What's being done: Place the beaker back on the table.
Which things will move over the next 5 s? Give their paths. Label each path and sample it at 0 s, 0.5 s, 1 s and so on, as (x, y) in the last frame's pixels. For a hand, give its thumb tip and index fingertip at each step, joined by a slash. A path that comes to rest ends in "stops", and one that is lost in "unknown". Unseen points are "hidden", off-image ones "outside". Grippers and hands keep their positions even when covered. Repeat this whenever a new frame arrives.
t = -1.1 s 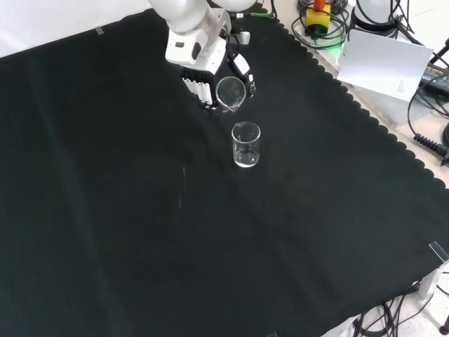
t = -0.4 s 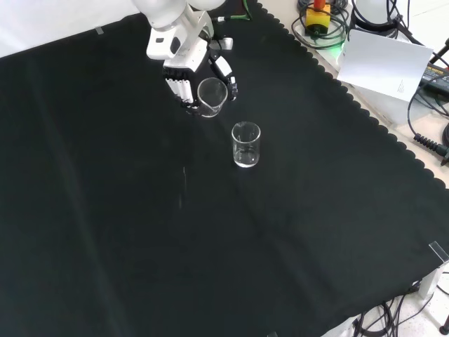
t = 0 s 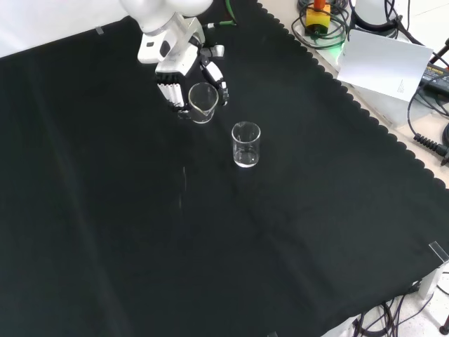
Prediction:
clear glass beaker: (203, 103) (192, 113) (184, 121) (181, 127) (179, 132) (177, 136) (176, 136) (172, 139) stops
robot hand: (224, 104)/(188, 116) (212, 114)/(177, 125) (203, 121)/(170, 133) (201, 127)/(168, 138) (198, 133)/(165, 143) (196, 136)/(163, 146) (196, 136)/(161, 145) (191, 137)/(158, 145) (190, 135)/(156, 145) (195, 130)/(149, 141) (204, 113)/(149, 121)

